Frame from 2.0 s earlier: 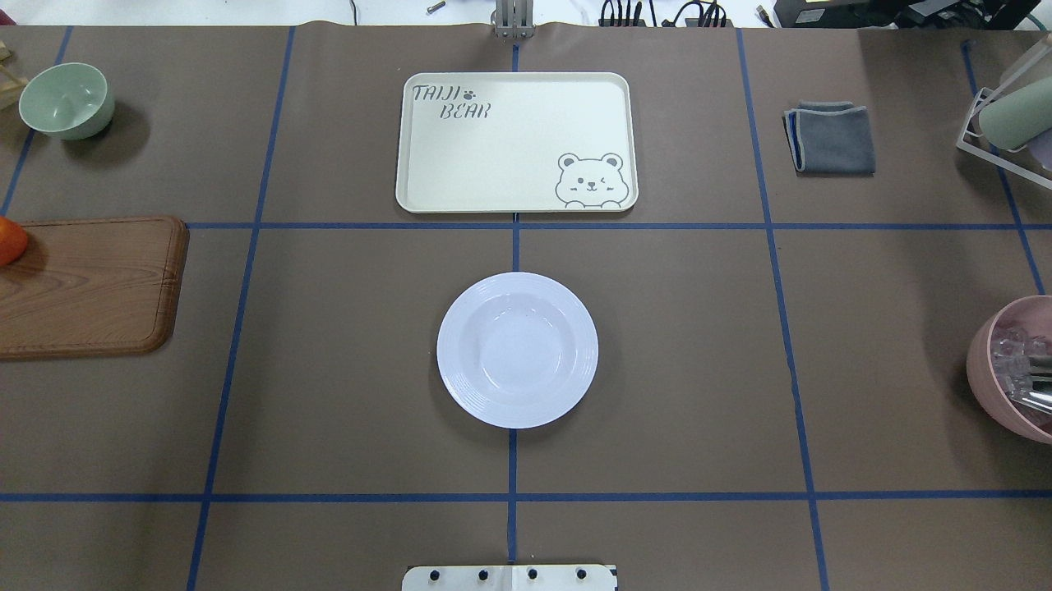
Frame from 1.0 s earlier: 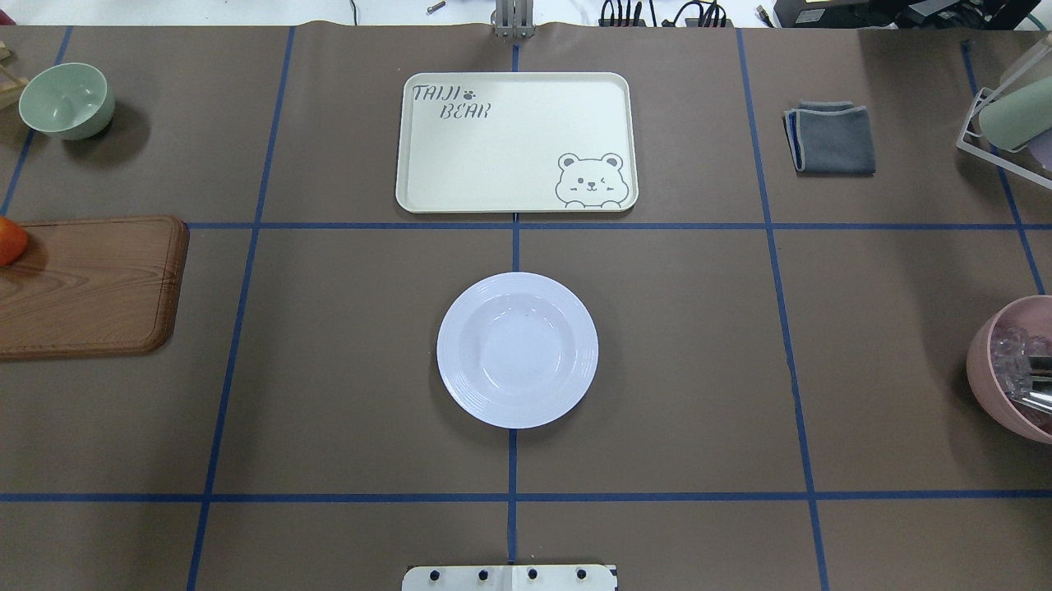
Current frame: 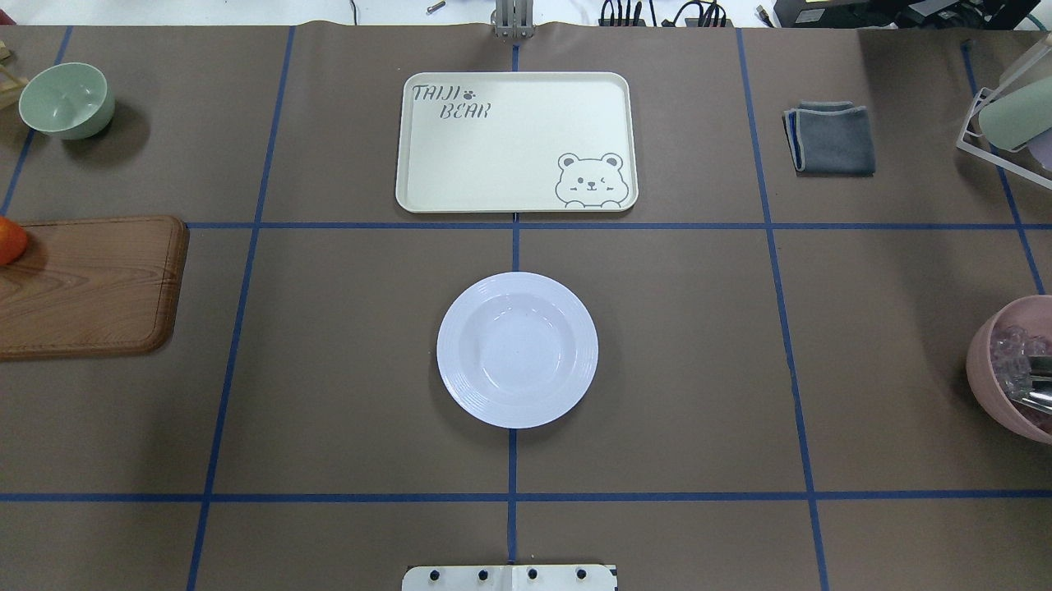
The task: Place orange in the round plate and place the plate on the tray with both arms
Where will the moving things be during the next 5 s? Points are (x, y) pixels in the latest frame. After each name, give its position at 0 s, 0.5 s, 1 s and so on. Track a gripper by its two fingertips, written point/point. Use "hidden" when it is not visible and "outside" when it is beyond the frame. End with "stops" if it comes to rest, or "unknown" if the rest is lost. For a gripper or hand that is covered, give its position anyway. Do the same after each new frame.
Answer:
orange: (3, 241) (3, 241) (3, 241) (3, 241) (3, 241) (29, 227) (122, 176) (320, 210) (462, 273) (503, 306) (508, 325)
robot's left gripper: outside outside outside outside/(22, 248) outside/(31, 257) (13, 226)/(47, 241) (106, 181)/(146, 185) (300, 209)/(347, 205) (448, 274)/(496, 267) (490, 330)/(536, 324) (489, 341)/(535, 337)
robot's right gripper: outside (892, 174)/(957, 168) (863, 187)/(928, 181) (862, 189)/(927, 183) (861, 190)/(926, 184) (861, 191)/(926, 185) (848, 188)/(913, 186) (817, 177)/(879, 191) (810, 174)/(870, 197) stops

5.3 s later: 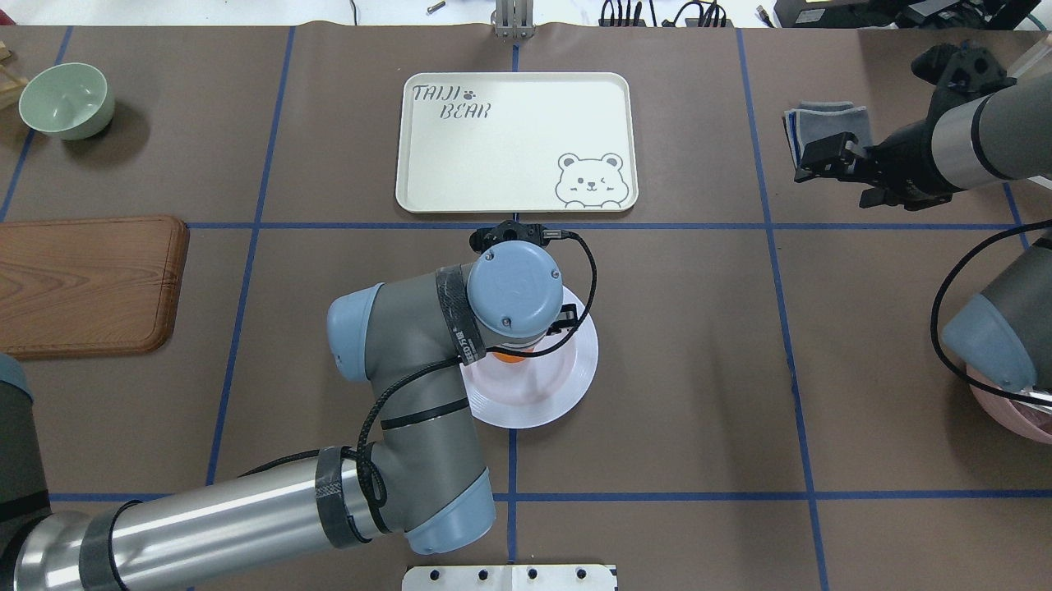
orange: (511, 337) (511, 337) (511, 337) (511, 337) (511, 337) (511, 337) (510, 335) (507, 331) (501, 315) (494, 299) (478, 239)
white round plate: (518, 350) (518, 350) (518, 350) (518, 350) (518, 350) (518, 350) (516, 349) (514, 346) (507, 328) (501, 311) (491, 256)
robot's left gripper: (485, 334)/(546, 329) (395, 250)/(462, 251) (187, 154)/(253, 172) outside/(68, 156) outside outside outside outside outside outside outside
robot's right gripper: (798, 176)/(858, 198) (776, 178)/(835, 207) (702, 212)/(752, 255) (641, 279)/(682, 326) (597, 330)/(631, 376) (560, 350)/(585, 388) (558, 362)/(585, 397) (550, 362)/(571, 390) (555, 360)/(562, 369) (555, 321)/(557, 325) (550, 273)/(550, 275)

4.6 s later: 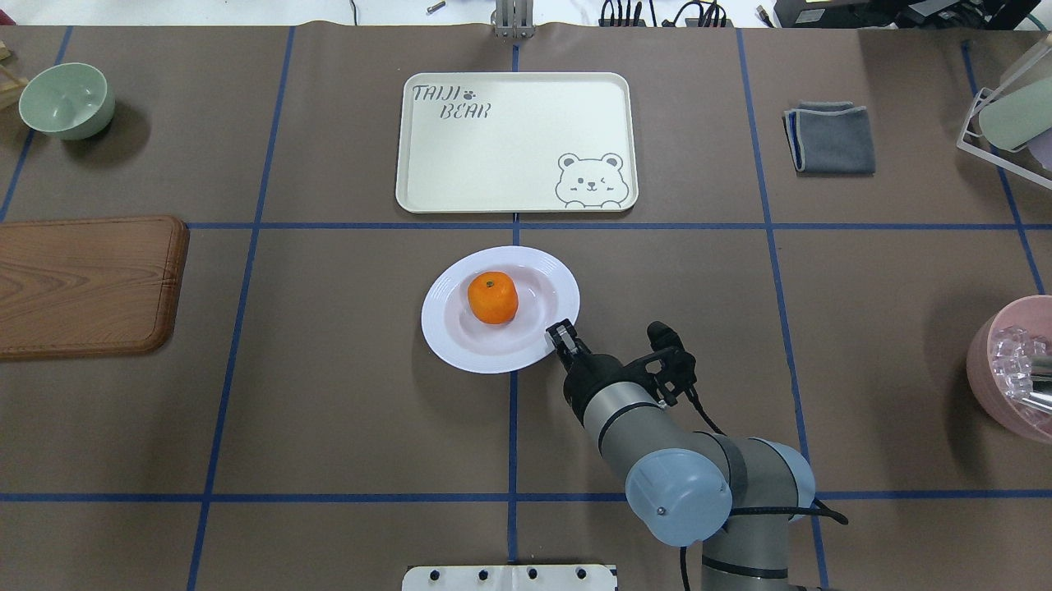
orange: (493, 297) (476, 230) (473, 163) (499, 89) (504, 94) (505, 101) stops
white round plate: (500, 309) (490, 247) (487, 181) (505, 102) (507, 110) (507, 118) stops
robot's right gripper: (555, 315)/(557, 318) (550, 264)/(550, 267) (539, 174)/(540, 177) (547, 112)/(547, 115) (542, 135)/(544, 141) (532, 139)/(558, 174) (588, 89)/(642, 120) (728, 52)/(795, 59) (958, 72)/(1025, 58) outside outside

